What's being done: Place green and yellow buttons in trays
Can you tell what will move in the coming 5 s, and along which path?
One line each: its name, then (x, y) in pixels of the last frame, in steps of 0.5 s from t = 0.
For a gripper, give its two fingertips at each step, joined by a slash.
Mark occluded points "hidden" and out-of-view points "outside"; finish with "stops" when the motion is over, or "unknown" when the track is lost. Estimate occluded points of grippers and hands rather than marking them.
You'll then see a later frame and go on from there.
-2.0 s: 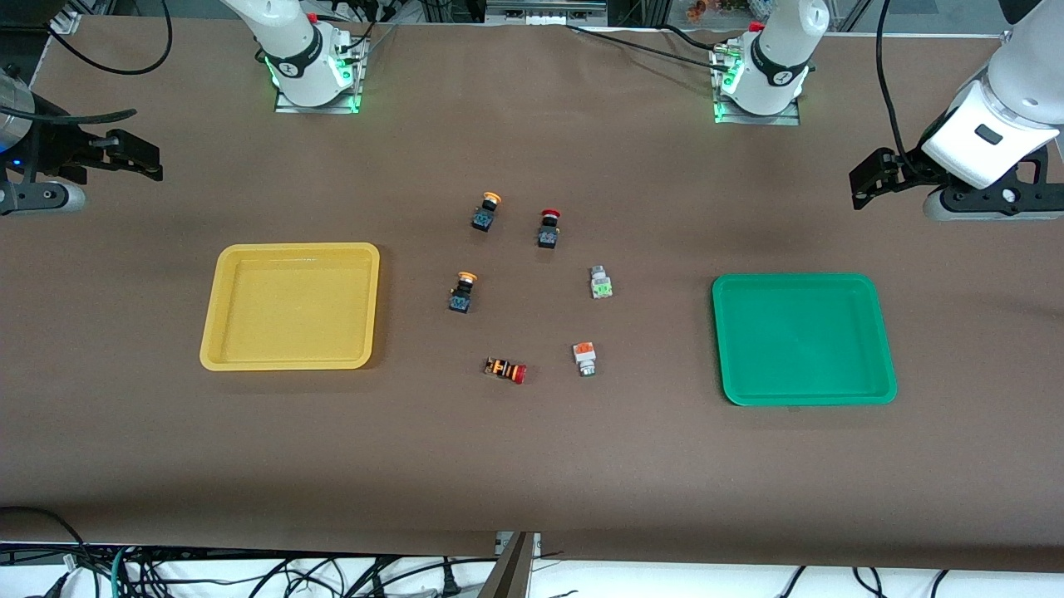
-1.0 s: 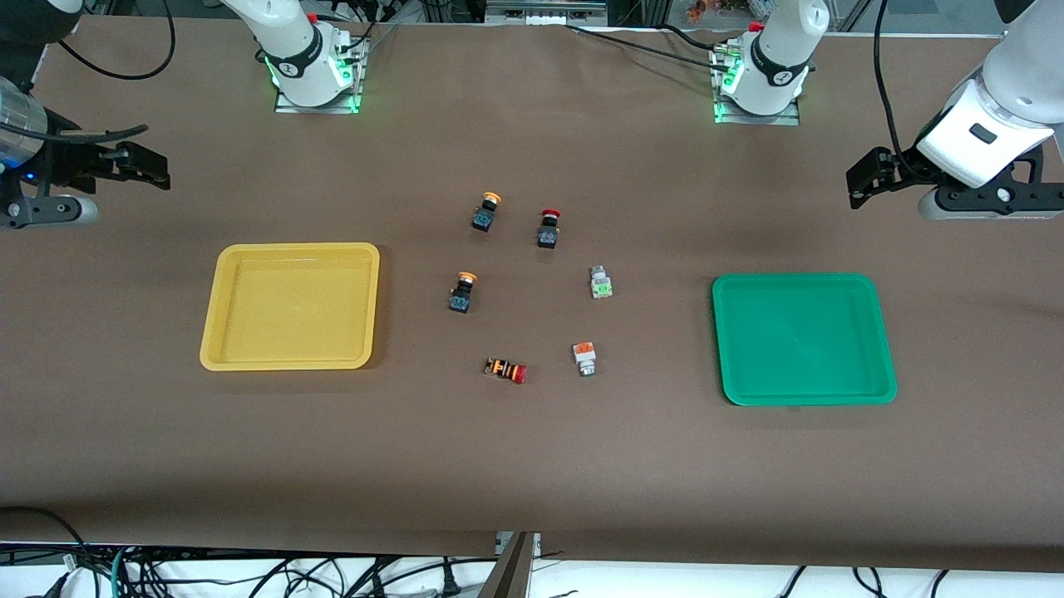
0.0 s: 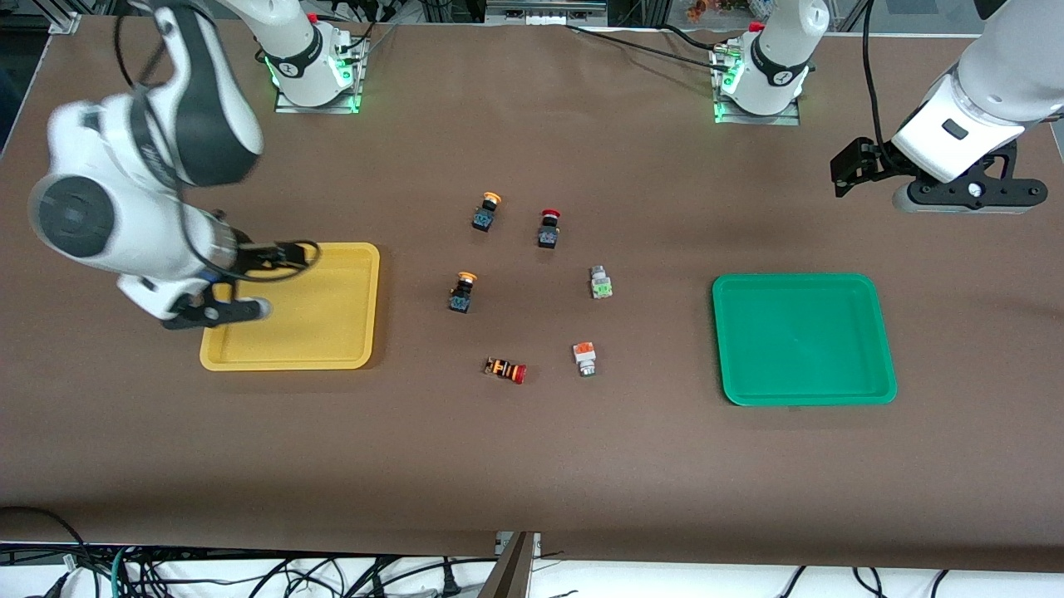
yellow-capped black button: (485, 211) (485, 211) (485, 211) (485, 211) (485, 211) (485, 211) (485, 211) hidden hidden (256, 286) (255, 294)
robot's left gripper: (839, 191)/(908, 192) (814, 197)/(880, 201) (739, 261)/(794, 269) (704, 320)/(755, 328) (696, 325)/(746, 330) (691, 324)/(741, 328) (691, 324)/(741, 328) (662, 315)/(710, 316) (579, 298)/(622, 292) (582, 284)/(611, 280) (611, 279)/(629, 278)
robot's right gripper: (239, 270)/(294, 264) (361, 271)/(411, 276) (426, 242)/(470, 253) (452, 226)/(492, 238) (458, 214)/(497, 225) (461, 214)/(497, 224) (469, 218)/(492, 225) (451, 238)/(469, 242) (318, 284)/(339, 286) (247, 293)/(268, 293) (242, 303)/(262, 304)

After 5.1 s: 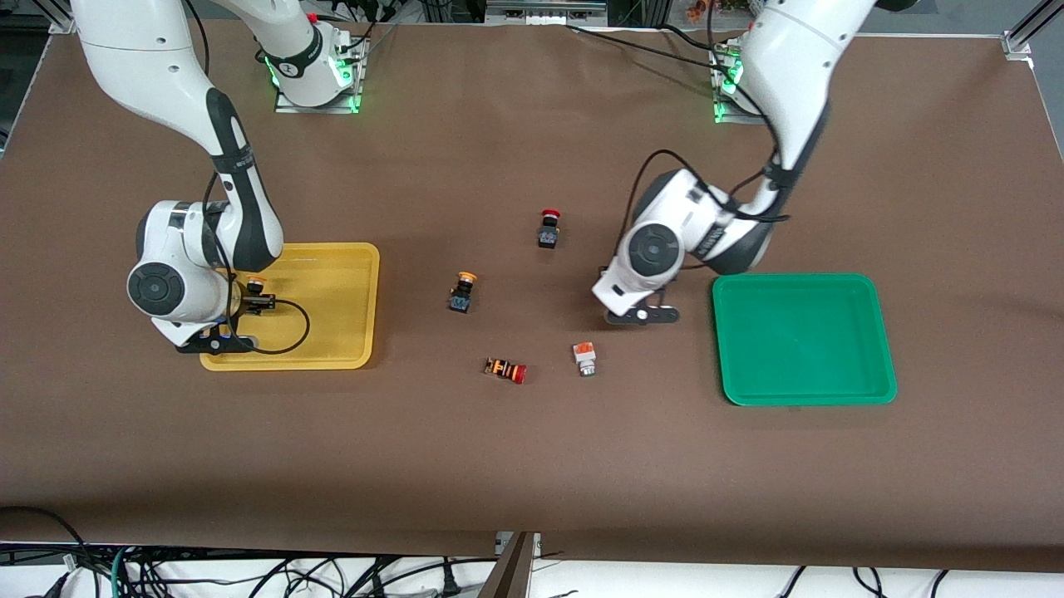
yellow-capped black button: (462, 292) (462, 292) (462, 292) (462, 292) (463, 292) (464, 292) (450, 293) (390, 299) (318, 306) stops
robot's left gripper: (624, 280)/(643, 279) (733, 306)/(752, 312) (749, 314)/(769, 323) (731, 314)/(777, 332) (663, 350)/(713, 350) (572, 353)/(616, 349) (564, 349)/(607, 346) (575, 357)/(595, 356) (632, 363)/(653, 362) (775, 351)/(797, 355) (803, 340)/(823, 346)
robot's right gripper: (242, 305)/(263, 305) (238, 312)/(283, 308) (323, 309)/(371, 307) (407, 300)/(451, 309) (433, 301)/(474, 312) (440, 299)/(478, 309) (450, 305)/(468, 308) (382, 313)/(402, 314) (307, 316)/(327, 314) (311, 314)/(330, 312) (290, 313)/(336, 308)

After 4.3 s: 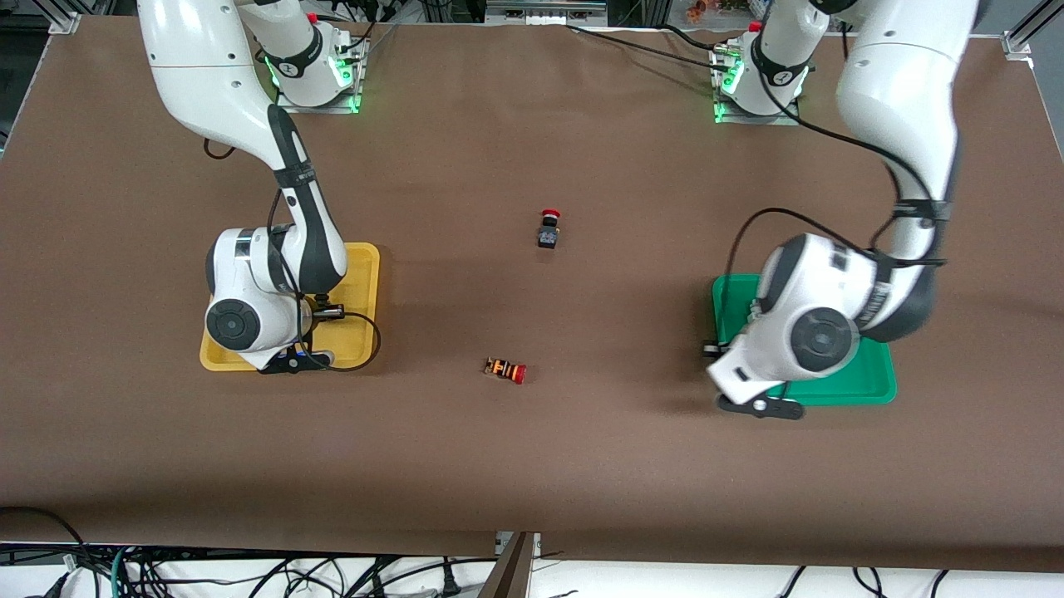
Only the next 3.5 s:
robot's left gripper: (721, 355)/(743, 358) (807, 341)/(828, 347) (804, 345)/(839, 354) (857, 335)/(920, 347) (889, 284)/(960, 293) (898, 243)/(969, 249) (896, 241)/(966, 247) (889, 242)/(958, 249)
robot's right gripper: (311, 314)/(330, 312) (301, 316)/(336, 313) (266, 305)/(316, 300) (198, 273)/(255, 265) (124, 183)/(191, 175) (95, 151)/(165, 145) (100, 154)/(169, 148) (101, 158)/(170, 152)

